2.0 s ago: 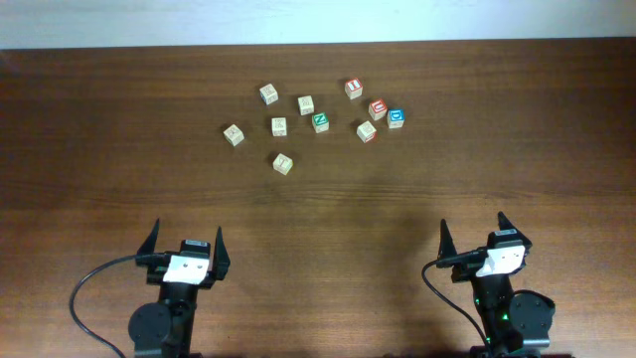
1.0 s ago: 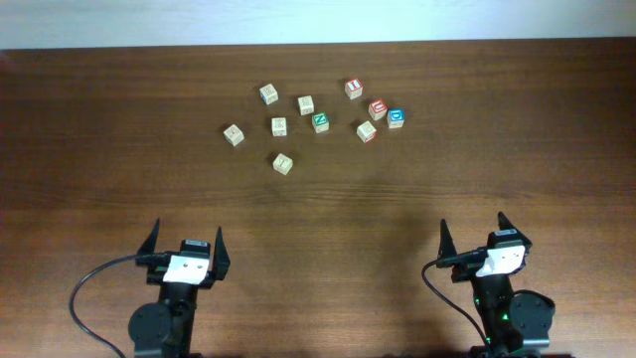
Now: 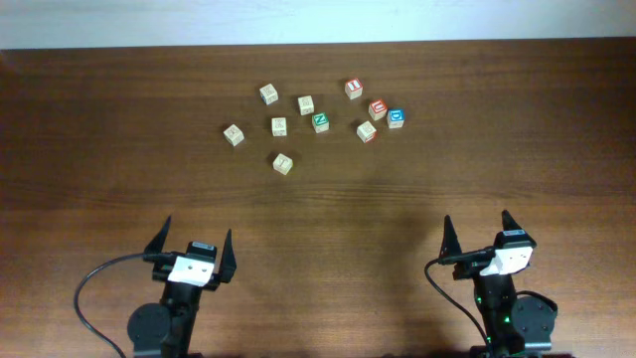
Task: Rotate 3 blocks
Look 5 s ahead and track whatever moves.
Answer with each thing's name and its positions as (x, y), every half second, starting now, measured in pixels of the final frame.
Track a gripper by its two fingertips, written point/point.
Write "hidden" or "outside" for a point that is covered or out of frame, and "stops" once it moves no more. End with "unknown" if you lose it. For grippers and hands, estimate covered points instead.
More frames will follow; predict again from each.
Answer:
wooden letter block with blue face: (396, 118) (396, 118) hidden hidden hidden (392, 165) (379, 222) (372, 217) stops
plain wooden picture block: (234, 134) (234, 134) (234, 134) (234, 134) (234, 134) (234, 135) (235, 136) (235, 136) hidden hidden (284, 181)
robot's left gripper: (171, 219)/(225, 230) (167, 148)/(223, 168) (193, 104)/(239, 124) (202, 106)/(243, 119) (212, 117)/(251, 128) (212, 117)/(251, 128) (204, 110)/(246, 118) (191, 107)/(236, 110) (214, 120)/(246, 136) (226, 151)/(236, 153) (276, 182)/(286, 184)
robot's right gripper: (448, 218)/(501, 213) (455, 181)/(512, 171) (421, 117)/(465, 109) (356, 109)/(392, 103) (391, 114)/(404, 114) (393, 168)/(401, 168) (373, 220)/(389, 219) (339, 115)/(363, 116) (350, 127)/(376, 129) (352, 128)/(378, 130) (398, 110)/(425, 116)

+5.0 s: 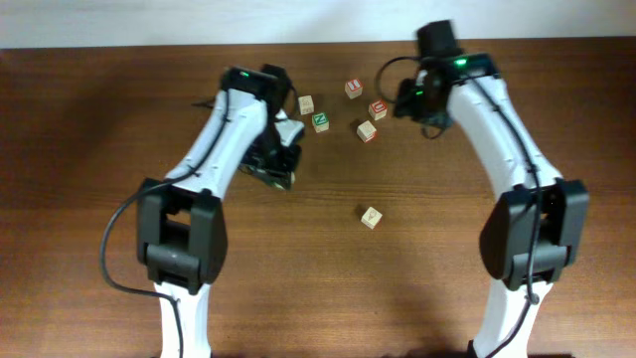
wooden letter block with blue face: (372, 217) (372, 217) (372, 217) (372, 217) (372, 217) (372, 217) (372, 217) (367, 217) (361, 217) (354, 216) (352, 216)
plain wooden picture block: (284, 181) (328, 231) stops
plain wooden letter block: hidden (279, 126) (279, 126) (275, 123) (283, 175) (295, 223) (297, 232) stops
robot's left gripper: (276, 182)/(286, 184) (311, 216)/(333, 224) (263, 119)/(288, 119) (273, 119)/(284, 119) (280, 167)/(292, 170) (290, 227)/(312, 232) (236, 95)/(279, 95) (210, 92)/(260, 89) stops
robot's right gripper: (398, 110)/(425, 116) (429, 110)/(455, 121) (415, 116)/(442, 125) (415, 119)/(442, 128) (415, 120)/(442, 129) (415, 119)/(442, 128) (392, 144)/(423, 148) (363, 204)/(387, 214) (363, 211)/(372, 214) (349, 227)/(358, 227) (341, 205)/(370, 211)

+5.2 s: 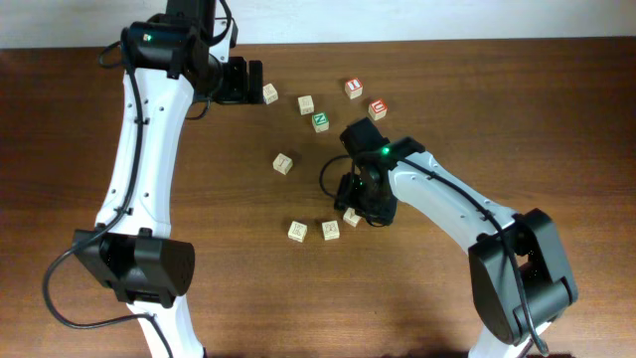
wooden letter block with blue face: (352, 217) (348, 225) (346, 229) (344, 229) (344, 229) (354, 227) hidden hidden hidden (358, 227) hidden
plain wooden picture block: (330, 230) (330, 230) (330, 230) (329, 231) (329, 231) (339, 229) hidden hidden hidden (344, 227) (344, 227)
plain wooden letter block: (297, 232) (297, 232) (297, 232) (297, 232) hidden (330, 228) stops
robot's left gripper: (210, 94)/(260, 91) (210, 94)/(260, 91) (210, 95)/(260, 92) (143, 90)/(192, 74) (124, 101)/(173, 82) (124, 102)/(173, 82) (126, 104)/(175, 85) (126, 104)/(175, 86) (126, 104)/(175, 86) (119, 96)/(169, 78) (119, 100)/(169, 81)
robot's right gripper: (341, 208)/(370, 217) (345, 217)/(355, 219) (335, 225)/(353, 226) (266, 211)/(285, 210) (274, 235)/(292, 233) (296, 226)/(312, 226) (326, 243)/(346, 242) (340, 238)/(359, 239) (336, 239)/(352, 239) (292, 237)/(305, 233) (304, 240)/(316, 236)

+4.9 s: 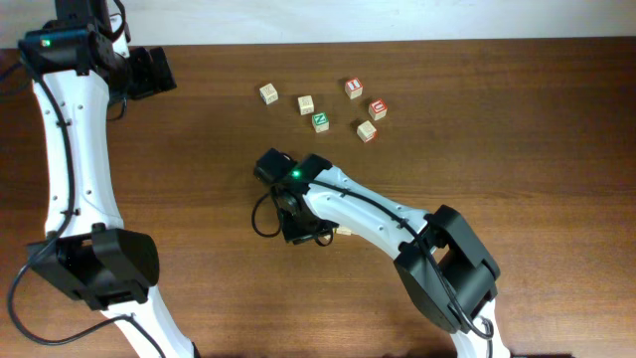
plain wooden letter block: (327, 228) hidden hidden hidden (329, 226) (331, 226) (332, 225) (333, 225) (333, 225) (335, 226) (340, 228)
robot's left gripper: (119, 99)/(169, 80) (121, 105)/(171, 87) (121, 107)/(171, 88) (121, 107)/(171, 89) (121, 107)/(171, 89) (121, 108)/(171, 89) (144, 110)/(195, 95) (235, 152)/(274, 150) (293, 185)/(293, 185) (317, 216)/(317, 216) (323, 221)/(323, 221)
robot's right gripper: (301, 237)/(314, 233) (311, 238)/(321, 235) (316, 236)/(326, 235) (297, 215)/(301, 214) (314, 231)/(319, 229) (312, 221)/(317, 220) (323, 165)/(328, 164) (424, 164)/(424, 164) (403, 222)/(403, 222) (387, 225)/(387, 226) (386, 224)/(386, 224)

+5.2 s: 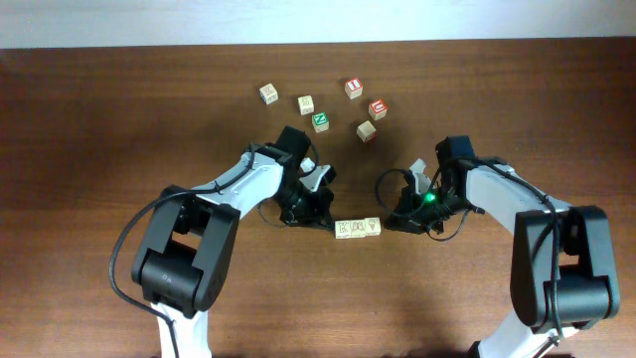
wooden letter block with blue face: (373, 227) (371, 227) (368, 228) (362, 226) (354, 221) (344, 216) (340, 219) (346, 218) stops
plain wooden picture block: (358, 229) (356, 228) (353, 228) (347, 227) (340, 223) (337, 221) (339, 225) (345, 224) stops
plain wooden letter block: (343, 230) (341, 229) (338, 227) (332, 227) (327, 226) (331, 226) (339, 229) (344, 230) stops
robot's left gripper: (333, 226)/(333, 226) (332, 225)/(332, 225) (332, 224)/(332, 224) (327, 222)/(327, 222) (323, 223)/(323, 223) (320, 222)/(320, 222) (332, 226)/(332, 226) (318, 212)/(318, 212) (312, 202)/(312, 202) (217, 122)/(271, 120) (216, 122)/(271, 120)
robot's right gripper: (386, 225)/(386, 225) (379, 227)/(380, 227) (378, 226)/(378, 227) (371, 222)/(372, 222) (363, 222)/(363, 222) (349, 212)/(350, 212) (334, 220)/(334, 220) (340, 217)/(340, 217) (347, 197)/(357, 199) (452, 162)/(520, 158) (498, 178)/(576, 177)

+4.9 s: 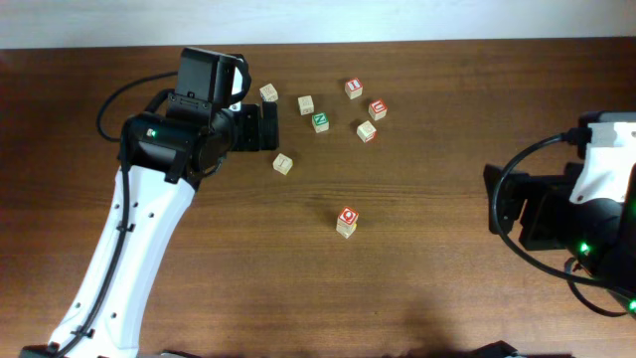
robot's left gripper: (216, 122)/(271, 120) (216, 122)/(271, 120) (215, 122)/(271, 120) (215, 122)/(271, 120) (195, 127)/(252, 124) (149, 184)/(206, 184) (148, 227)/(204, 224) stops
robot's right gripper: (490, 184)/(564, 180) (499, 176)/(572, 170) (453, 219)/(507, 213) (447, 221)/(499, 215) stops

